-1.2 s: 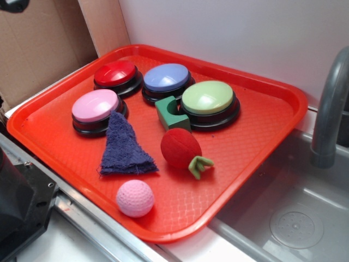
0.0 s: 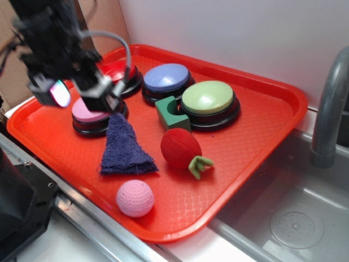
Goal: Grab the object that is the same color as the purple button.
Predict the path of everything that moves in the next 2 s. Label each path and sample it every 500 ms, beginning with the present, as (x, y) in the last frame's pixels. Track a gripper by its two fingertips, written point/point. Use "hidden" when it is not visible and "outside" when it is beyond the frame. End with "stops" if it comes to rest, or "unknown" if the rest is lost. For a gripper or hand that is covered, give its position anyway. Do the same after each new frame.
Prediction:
dark purple cloth: (124, 150) (124, 151) (126, 152) (121, 157) (110, 165)
robot's right gripper: (65, 105)/(105, 108) (100, 142)/(137, 143) (116, 147)/(148, 143) (129, 148)/(148, 145) (123, 148)/(136, 148)

